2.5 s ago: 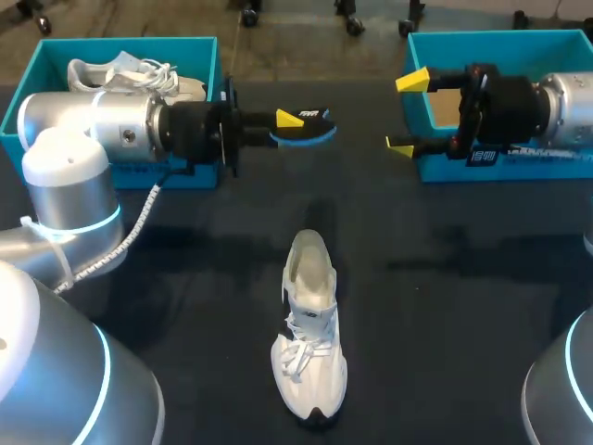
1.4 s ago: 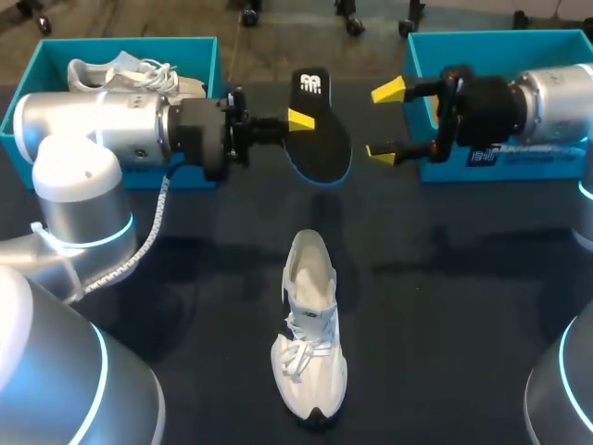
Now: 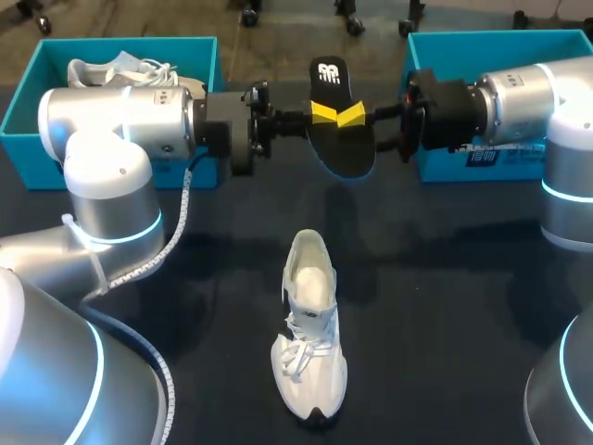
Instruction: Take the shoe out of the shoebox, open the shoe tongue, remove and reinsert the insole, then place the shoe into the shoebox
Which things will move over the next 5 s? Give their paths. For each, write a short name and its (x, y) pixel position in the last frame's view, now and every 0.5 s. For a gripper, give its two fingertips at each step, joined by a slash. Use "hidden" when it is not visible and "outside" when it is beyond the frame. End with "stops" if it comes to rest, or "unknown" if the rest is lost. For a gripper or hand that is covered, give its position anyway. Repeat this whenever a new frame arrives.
black insole: (339, 124) (339, 125) (343, 124) (347, 122) (351, 121) (353, 124) (351, 134) (343, 150) (335, 167) (328, 177) (322, 188)
robot's left gripper: (336, 118)/(336, 120) (336, 119)/(335, 121) (335, 120)/(334, 122) (321, 109)/(318, 131) (294, 108)/(278, 154) (298, 143)/(279, 193) (291, 155)/(269, 208) (268, 183)/(253, 229) (270, 215)/(254, 258) (270, 228)/(258, 271) (268, 250)/(257, 293)
robot's right gripper: (337, 125)/(338, 145) (337, 130)/(338, 141) (337, 134)/(337, 137) (345, 135)/(345, 137) (351, 135)/(351, 136) (356, 144)/(356, 145) (353, 151)/(354, 152) (340, 175)/(341, 175) (331, 193)/(332, 194) (320, 206)/(320, 206) (316, 215)/(316, 215)

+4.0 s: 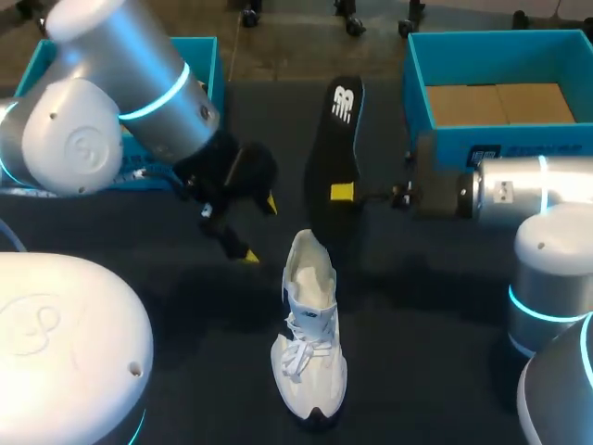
black insole: (335, 167) (328, 177) (322, 188) (318, 192) (316, 193) (315, 193) (322, 198) (320, 209) (317, 224) (313, 230) (310, 233)
robot's left gripper: (270, 215)/(254, 258) (270, 228)/(258, 271) (268, 250)/(257, 293) (267, 249)/(259, 290) (274, 248)/(267, 289) (279, 248)/(273, 288) stops
robot's right gripper: (331, 193)/(332, 194) (320, 206)/(320, 206) (316, 215)/(316, 215) (314, 218)/(314, 218) (313, 220)/(313, 220) (311, 218)/(311, 218) (317, 225)/(317, 225) (314, 235)/(315, 234) (310, 254)/(310, 254) (311, 267)/(311, 266) (304, 271)/(304, 270)

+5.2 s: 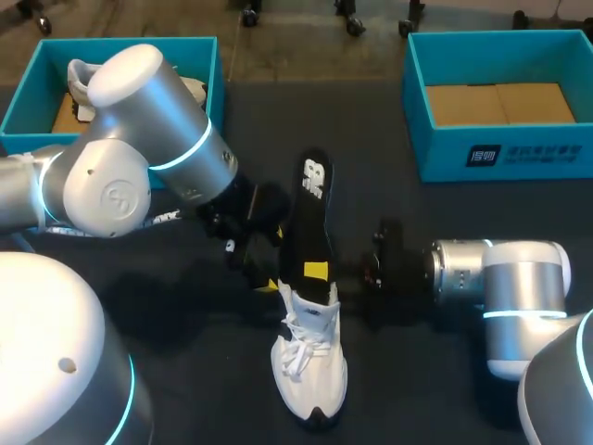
black insole: (309, 235) (309, 233) (309, 235) (311, 250) (311, 258) (312, 260) (312, 271) (312, 283) (312, 290) (311, 296) (310, 302)
robot's right gripper: (304, 270)/(304, 269) (300, 258)/(301, 253) (298, 243)/(299, 241) (301, 268)/(301, 268) (297, 268)/(297, 264) (296, 245)/(297, 243) (298, 268)/(298, 267) (290, 264)/(292, 262) (294, 251)/(297, 249) (294, 265)/(294, 264) (287, 270)/(290, 268)

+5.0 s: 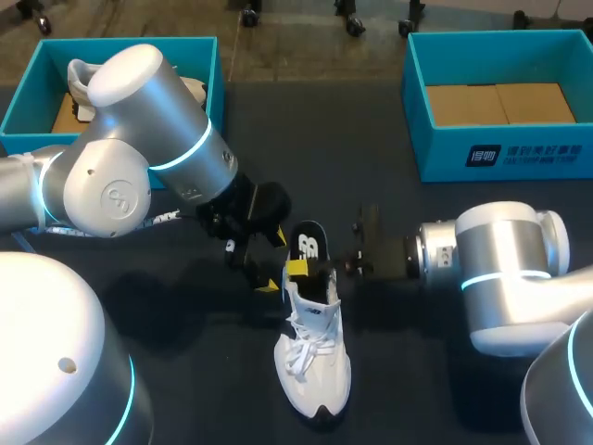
black insole: (310, 302) (311, 303) (311, 313) (311, 318) (311, 320) stops
robot's left gripper: (280, 248)/(273, 288) (280, 248)/(273, 288) (280, 248)/(273, 288) (280, 248)/(273, 288) (280, 248)/(273, 288) (280, 248)/(273, 288) (277, 242)/(270, 282) (251, 229)/(242, 270) (222, 218)/(208, 258) (200, 200)/(180, 238) (195, 187)/(166, 223)
robot's right gripper: (287, 270)/(290, 268) (296, 259)/(301, 257) (299, 264)/(299, 264) (295, 272)/(299, 271) (299, 256)/(302, 255) (299, 272)/(300, 272) (294, 258)/(303, 257) (308, 238)/(316, 240) (323, 215)/(332, 218) (336, 204)/(336, 204) (318, 205)/(318, 205)

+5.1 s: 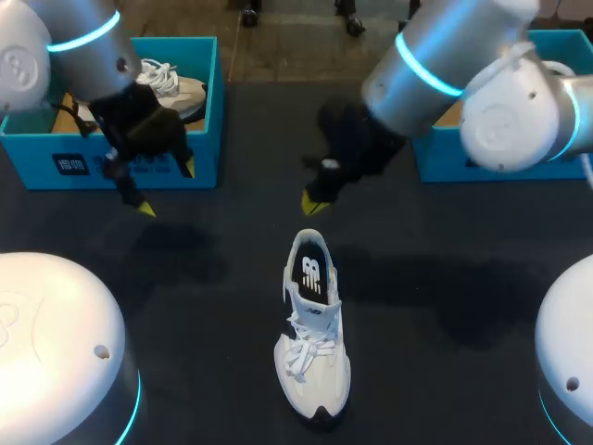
robot's left gripper: (187, 179)/(154, 214) (178, 169)/(138, 200) (160, 155)/(118, 183) stops
robot's right gripper: (307, 210)/(307, 210) (289, 220)/(289, 220) (280, 251)/(280, 251) (300, 254)/(300, 254) (309, 268)/(309, 268) (317, 269)/(317, 269) (313, 282)/(313, 282) (321, 285)/(321, 285) (330, 291)/(330, 291) (327, 285)/(327, 285) (333, 282)/(333, 282)

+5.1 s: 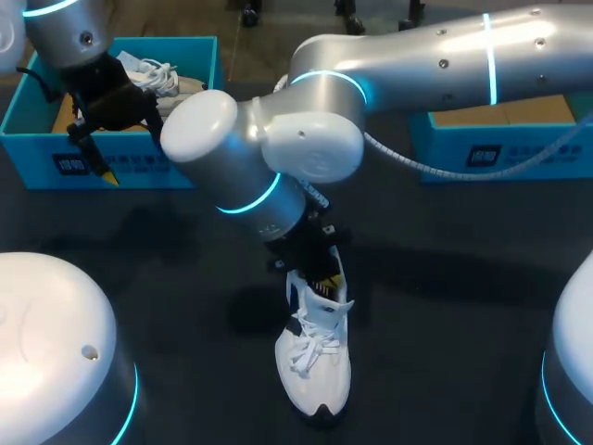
robot's right gripper: (336, 283)/(336, 283) (327, 287)/(327, 287) (324, 279)/(324, 279) (322, 288)/(322, 288) (313, 282)/(313, 282) (312, 289)/(312, 289) (314, 289)/(314, 289) (300, 301)/(333, 294) (286, 303)/(337, 293) (290, 307)/(342, 296) (287, 314)/(341, 306)

